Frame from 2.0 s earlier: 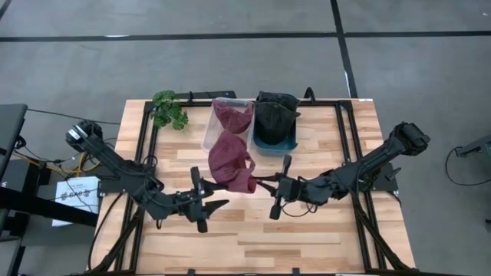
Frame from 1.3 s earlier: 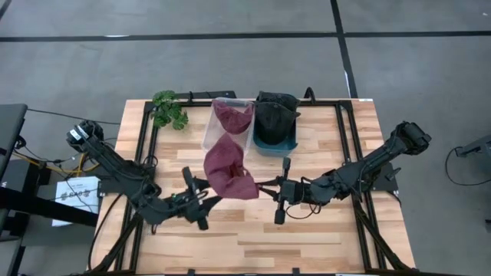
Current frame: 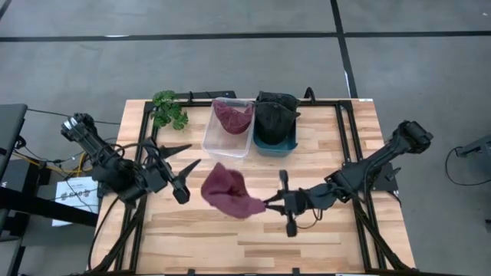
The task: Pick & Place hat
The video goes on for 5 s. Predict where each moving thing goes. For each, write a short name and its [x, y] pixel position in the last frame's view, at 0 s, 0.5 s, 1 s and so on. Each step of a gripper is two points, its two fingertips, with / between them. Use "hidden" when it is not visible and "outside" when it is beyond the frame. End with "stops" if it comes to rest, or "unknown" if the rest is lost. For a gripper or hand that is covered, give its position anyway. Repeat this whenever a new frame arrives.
maroon cap: [230, 193] [245, 219] [244, 219] [239, 192] [238, 192] [238, 192] [239, 192] [239, 193] [239, 197] [238, 180] [233, 155]
robot's left gripper: [192, 146]/[201, 159] [200, 169]/[205, 184] [211, 195]/[210, 209] [216, 197]/[213, 210] [221, 191]/[217, 205] [229, 188]/[227, 202] [230, 188]/[228, 201] [229, 191]/[229, 197] [229, 194]/[229, 194] [230, 181]/[230, 181] [224, 150]/[224, 150]
robot's right gripper: [258, 205]/[258, 205] [273, 224]/[273, 224] [275, 223]/[275, 223] [268, 203]/[268, 203] [267, 203]/[267, 203] [267, 203]/[267, 203] [267, 203]/[267, 203] [267, 204]/[267, 204] [267, 206]/[266, 203] [266, 201]/[264, 189] [271, 200]/[270, 189]

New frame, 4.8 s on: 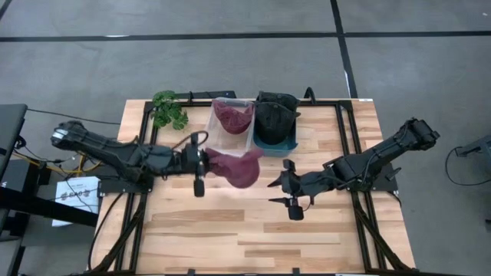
maroon cap: [236, 167] [230, 136] [231, 123] stops
robot's left gripper: [226, 161]/[226, 161] [220, 130]/[220, 130] [220, 113]/[220, 113] [228, 124]/[228, 124] [228, 131]/[228, 131] [224, 126]/[224, 126] [225, 121]/[225, 121] [224, 117]/[226, 123] [220, 112]/[224, 123] [220, 111]/[223, 123] [215, 114]/[218, 125]
robot's right gripper: [269, 200]/[267, 188] [273, 206]/[272, 196] [271, 214]/[270, 205] [268, 218]/[267, 210] stops

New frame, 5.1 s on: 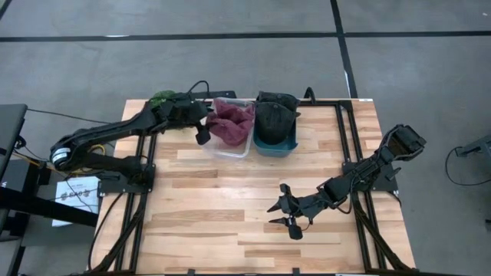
robot's left gripper: [213, 111]/[217, 123] [208, 107]/[213, 120] [225, 137]/[225, 150] [228, 123]/[229, 135] [230, 108]/[234, 120] [233, 113]/[237, 124] [231, 110]/[235, 122] [222, 161]/[217, 174] [199, 179]/[192, 192] [202, 176]/[196, 190] [202, 175]/[197, 189]
robot's right gripper: [269, 222]/[268, 213] [269, 222]/[268, 213] [270, 226]/[268, 217] [270, 229]/[267, 219] [270, 228]/[267, 219] [270, 228]/[267, 219] [269, 228]/[267, 218] [271, 234]/[268, 224] [244, 184]/[244, 183] [241, 152]/[241, 152] [245, 146]/[245, 146]

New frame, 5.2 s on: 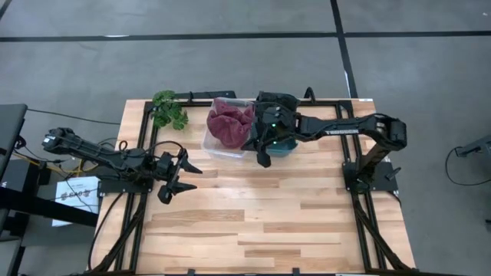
robot's left gripper: [202, 174]/[197, 187] [203, 173]/[198, 186] [203, 173]/[198, 186] [203, 173]/[198, 186] [204, 174]/[199, 188] [205, 173]/[201, 187] [210, 161]/[209, 174] [211, 156]/[210, 169] [196, 159]/[195, 170] [194, 150]/[196, 161] [194, 150]/[195, 161]
robot's right gripper: [241, 148]/[241, 148] [242, 127]/[242, 127] [256, 117]/[256, 117] [257, 112]/[257, 112] [260, 107]/[260, 107] [281, 148]/[281, 148] [302, 161]/[302, 161] stops

